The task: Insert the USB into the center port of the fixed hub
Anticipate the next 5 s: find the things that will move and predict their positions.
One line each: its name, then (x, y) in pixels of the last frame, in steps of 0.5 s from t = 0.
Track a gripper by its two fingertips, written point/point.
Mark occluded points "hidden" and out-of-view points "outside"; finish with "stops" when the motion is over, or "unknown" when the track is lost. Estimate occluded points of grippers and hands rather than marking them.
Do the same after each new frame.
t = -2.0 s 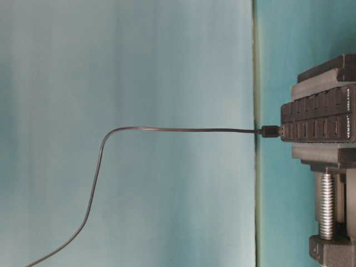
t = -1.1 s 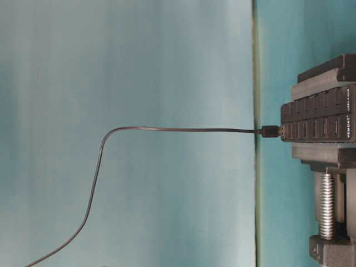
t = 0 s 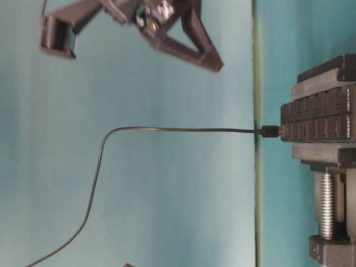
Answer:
black USB plug with cable: (273, 131) (273, 131) (273, 132) (273, 132) (272, 133) (268, 134) (252, 137) (227, 131) (217, 130) (241, 131) (265, 132)
right gripper: (220, 68)/(216, 66) (244, 109)/(227, 107) (270, 129)/(255, 124) (276, 136)/(266, 132) (277, 135)/(268, 133) (270, 137)/(265, 135) (251, 139)/(248, 137) (223, 133)/(221, 132) (211, 133)/(209, 131) (236, 134)/(233, 132) (260, 135)/(257, 133)
left gripper: (131, 266)/(127, 265) (133, 265)/(130, 264) (137, 264)/(132, 262) (137, 264)/(131, 262) (134, 263)/(127, 260) (134, 263)/(128, 260) (133, 261)/(126, 257) (131, 255)/(124, 251) (132, 255)/(125, 251) stops

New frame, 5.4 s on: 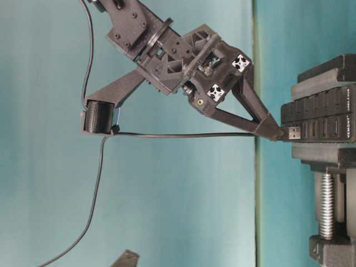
black USB plug with cable: (285, 133) (289, 132) (289, 132) (288, 131) (288, 129) (288, 131) (288, 132) (288, 129) (290, 129) (291, 129) (293, 131)
right gripper: (280, 136)/(277, 133) (285, 136)/(281, 133) (285, 135)/(281, 132) (285, 133)/(281, 131) (285, 131)/(281, 129) (285, 134)/(281, 131) (284, 135)/(280, 132) (285, 132)/(281, 130) (288, 132)/(284, 129) (292, 131)/(286, 129) (298, 134)/(292, 131)
left gripper: (136, 256)/(128, 252) (144, 253)/(137, 249) (145, 253)/(138, 248) (144, 252)/(137, 248) (144, 251)/(136, 247) (145, 249)/(137, 245) (146, 246)/(138, 242) (146, 245)/(139, 241) (145, 245)/(138, 241) (144, 244)/(136, 240) (145, 241)/(137, 238)

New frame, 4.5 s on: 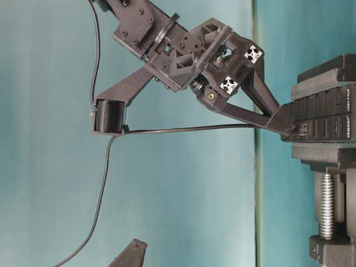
right gripper: (292, 131)/(286, 129) (298, 134)/(292, 131) (301, 135)/(296, 132) (302, 135)/(296, 132) (304, 131)/(286, 126) (285, 128)/(273, 124) (255, 107)/(241, 107) (229, 78)/(216, 81) (212, 54)/(201, 62) (206, 42)/(195, 52) (203, 37)/(193, 48)
left gripper: (144, 244)/(136, 240) (145, 241)/(137, 238) (150, 240)/(142, 236) (150, 240)/(142, 236) (151, 241)/(143, 237) (156, 244)/(148, 239) (163, 247)/(155, 242) (165, 248)/(157, 244) stops

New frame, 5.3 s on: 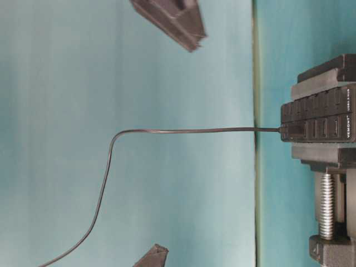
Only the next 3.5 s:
right gripper: (204, 38)/(193, 50) (223, 46)/(210, 57) (222, 49)/(209, 60) (220, 50)/(207, 61) (218, 52)/(205, 62) (218, 52)/(205, 62) stops
left gripper: (166, 250)/(158, 246) (166, 255)/(158, 250) (166, 256)/(158, 252) (162, 259)/(154, 255) (155, 264)/(148, 260) (152, 266)/(145, 264) (154, 266)/(148, 265) (156, 266)/(149, 265)

